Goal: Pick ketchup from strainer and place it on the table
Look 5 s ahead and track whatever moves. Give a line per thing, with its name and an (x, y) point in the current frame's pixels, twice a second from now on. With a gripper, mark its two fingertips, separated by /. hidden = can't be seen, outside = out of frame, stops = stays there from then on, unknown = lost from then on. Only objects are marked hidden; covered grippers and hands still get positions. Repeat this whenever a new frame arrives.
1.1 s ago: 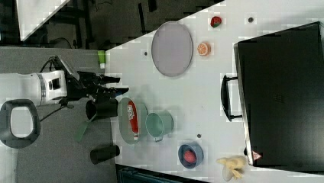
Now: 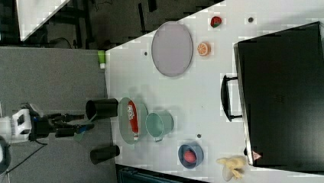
red ketchup bottle: (133, 119) (133, 119) (133, 119) (133, 119) (133, 118) (133, 118) (129, 117) (112, 115) (120, 107) (141, 95) (162, 89)
black robot gripper: (84, 117)/(94, 126) (92, 126)/(100, 129) (106, 129)/(112, 129) (123, 127)/(129, 128) (128, 125)/(134, 125) (130, 122)/(136, 122) (128, 120)/(133, 120) (109, 120)/(116, 119) (115, 113)/(123, 112) (136, 102)/(144, 101) (157, 96)/(166, 95)

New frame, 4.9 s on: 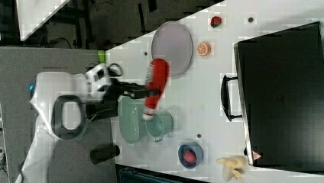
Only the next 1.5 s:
red ketchup bottle: (156, 86) (179, 96) (194, 101) (201, 103)
black robot gripper: (151, 94)/(160, 93) (175, 103)/(183, 103) (189, 108)/(197, 109) (197, 111)/(204, 112)

